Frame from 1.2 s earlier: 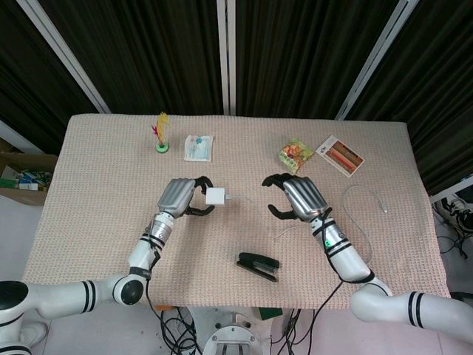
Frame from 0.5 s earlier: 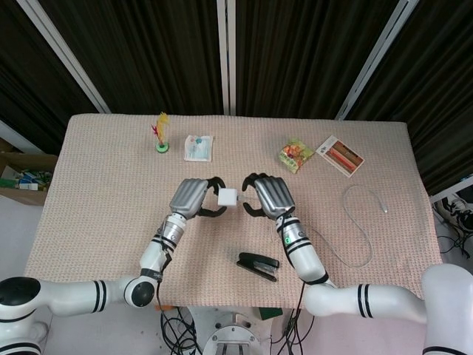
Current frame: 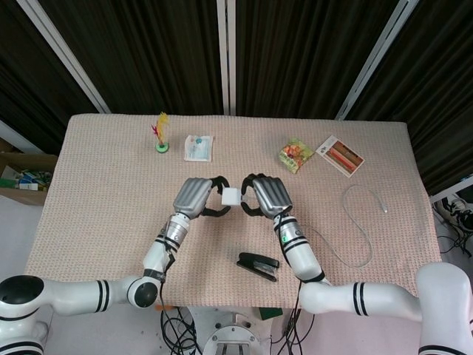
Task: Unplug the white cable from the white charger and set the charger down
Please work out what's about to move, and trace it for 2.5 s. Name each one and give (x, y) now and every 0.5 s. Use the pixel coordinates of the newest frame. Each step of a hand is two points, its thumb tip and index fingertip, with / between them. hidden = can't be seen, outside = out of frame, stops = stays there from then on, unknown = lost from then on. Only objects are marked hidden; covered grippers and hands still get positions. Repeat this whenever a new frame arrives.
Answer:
white charger: (231, 197) (233, 197) (227, 195) (208, 195) (196, 192) (194, 189)
left robot hand: (230, 207)/(228, 187) (231, 208)/(230, 188) (225, 206)/(224, 186) (205, 205)/(205, 186) (178, 197)/(180, 174) (120, 204)/(121, 176)
right robot hand: (242, 203)/(242, 194) (244, 202)/(244, 195) (250, 201)/(251, 194) (263, 197)/(265, 191) (272, 194)/(273, 168) (329, 202)/(331, 159)

